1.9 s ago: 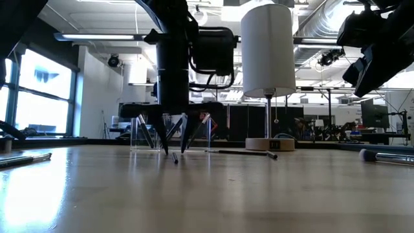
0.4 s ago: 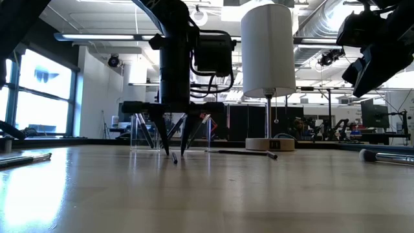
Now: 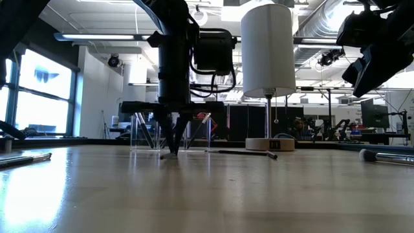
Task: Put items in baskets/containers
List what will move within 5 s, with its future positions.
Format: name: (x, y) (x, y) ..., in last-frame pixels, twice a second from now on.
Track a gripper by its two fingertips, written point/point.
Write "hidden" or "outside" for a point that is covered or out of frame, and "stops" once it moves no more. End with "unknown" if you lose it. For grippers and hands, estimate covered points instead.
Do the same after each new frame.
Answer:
thin black makeup brush: (168, 156) (189, 153) (212, 97) (188, 90) (163, 84) (152, 99) (145, 120) (143, 121) (141, 123) stops
robot's left gripper: (172, 156)/(172, 156) (212, 144)/(212, 144) (218, 77)/(218, 77) (171, 42)/(171, 42) (157, 53)/(157, 53) (149, 69)/(150, 68) (148, 90)/(148, 88) (157, 69)/(161, 62) (172, 63)/(181, 54) (143, 91)/(156, 83) (85, 128)/(94, 126)
robot's right gripper: (357, 95)/(357, 95) (356, 95)/(355, 95) (349, 90)/(349, 90) (310, 69)/(310, 69) (274, 76)/(274, 76) (262, 80)/(262, 80) (262, 81)/(262, 81) (263, 80)/(263, 80) (267, 79)/(267, 79) (281, 95)/(281, 95) (311, 112)/(311, 112)

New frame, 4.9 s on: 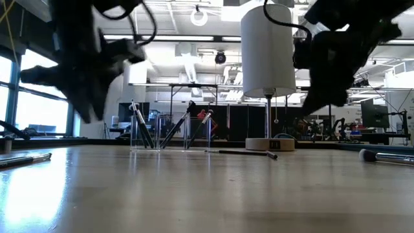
thick powder brush with silver ferrule: (392, 157) (392, 157) (393, 157) (364, 150) (239, 82) (204, 78) (201, 96) (197, 114) (194, 125) stops
robot's left gripper: (92, 122)/(102, 120) (86, 126)/(94, 123) (86, 125)/(94, 122) (96, 120)/(104, 116) (107, 113)/(115, 108) (106, 112)/(114, 107) (102, 111)/(110, 105) (103, 111)/(111, 105) (113, 108)/(121, 101) (112, 83)/(121, 77) (64, 105)/(76, 103)
robot's right gripper: (301, 114)/(301, 114) (366, 127)/(367, 127) (368, 160)/(371, 158) (332, 148)/(332, 148) (219, 56)/(219, 56) (208, 69)/(208, 69) (197, 67)/(197, 67) (197, 88)/(198, 88) (212, 47)/(216, 51) (291, 72)/(291, 75) (332, 117)/(331, 119)

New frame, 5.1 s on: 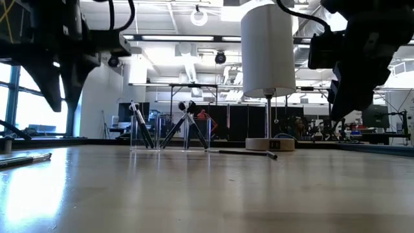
long black eyeshadow brush: (24, 161) (24, 161) (24, 161) (24, 161) (31, 160) (71, 144) (144, 97) (178, 66) (180, 78) (173, 89) (171, 119)
robot's left gripper: (61, 111)/(73, 110) (45, 147)/(59, 145) (44, 151)/(57, 151) (43, 161)/(56, 161) (45, 163)/(46, 163) (107, 131)/(108, 131) (155, 72)/(155, 72) (194, 43)/(194, 43) (187, 44)/(187, 44) (177, 69)/(177, 69) (174, 82)/(176, 80)
robot's right gripper: (333, 116)/(332, 118) (341, 115)/(341, 116) (341, 115)/(341, 115) (344, 114)/(344, 114) (344, 114)/(344, 114) (344, 114)/(344, 114) (335, 116)/(335, 117) (304, 108)/(304, 108) (280, 102)/(281, 102) (265, 91)/(265, 92) (264, 90)/(264, 90)

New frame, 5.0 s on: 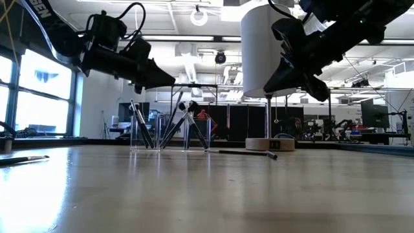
small black brush with silver ferrule: (272, 155) (272, 155) (272, 155) (272, 155) (272, 155) (272, 155) (272, 155) (272, 153) (273, 143) (274, 133) (216, 87)
robot's left gripper: (174, 82)/(176, 80) (185, 55)/(187, 48) (177, 56)/(187, 46) (146, 85)/(147, 84) (120, 66)/(120, 66) (97, 45)/(97, 45) (84, 52)/(84, 52) (82, 56)/(82, 56) (82, 56)/(82, 56) (84, 55)/(84, 55) (85, 54)/(85, 54)
robot's right gripper: (264, 90)/(264, 90) (264, 90)/(264, 90) (265, 88)/(265, 88) (268, 91)/(268, 91) (269, 97)/(269, 97) (263, 126)/(267, 126) (261, 142)/(272, 142) (263, 155)/(272, 156) (270, 161)/(271, 161) (255, 119)/(255, 119) (205, 44)/(205, 44)

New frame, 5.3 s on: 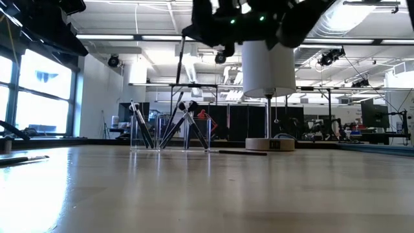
small black brush with silver ferrule: (180, 60) (175, 90) (169, 121) (168, 127) stops
fine-tipped black makeup brush: (19, 160) (19, 160) (19, 160) (19, 160) (19, 160) (19, 160) (19, 160) (19, 160) (19, 160) (21, 160) (81, 137)
robot's left gripper: (86, 52)/(86, 52) (86, 52)/(86, 52) (91, 54)/(91, 54) (114, 46)/(116, 36) (112, 60)/(123, 52) (41, 111)/(60, 112) (37, 147)/(57, 149) (38, 162)/(58, 163) (41, 162)/(62, 163) (51, 163)/(57, 163) (65, 159)/(65, 159)
robot's right gripper: (184, 30)/(184, 30) (168, 75)/(168, 75) (167, 83)/(169, 84) (197, 45)/(200, 49) (275, 81)/(277, 84) (295, 92)/(295, 94) (294, 81)/(294, 83) stops

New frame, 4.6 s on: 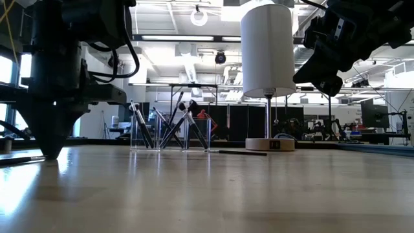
fine-tipped black makeup brush: (22, 160) (96, 131) (155, 95) (186, 57) (171, 76) (160, 89) (149, 106) (142, 120) (151, 124) stops
robot's left gripper: (53, 163)/(55, 163) (102, 145)/(102, 145) (191, 62)/(191, 62) (198, 34)/(198, 34) (174, 48)/(174, 48) (165, 58)/(165, 58) (159, 74)/(159, 74) (156, 89)/(157, 88) (166, 64)/(167, 60) (177, 47)/(181, 42) (138, 85)/(138, 85)
robot's right gripper: (294, 79)/(294, 80) (294, 79)/(294, 80) (293, 80)/(293, 81) (284, 76)/(284, 77) (277, 68)/(278, 69) (278, 68)/(278, 69) (279, 69)/(279, 70) (277, 71)/(278, 72) (277, 71)/(278, 72) (274, 63)/(274, 64) (268, 57)/(268, 59)

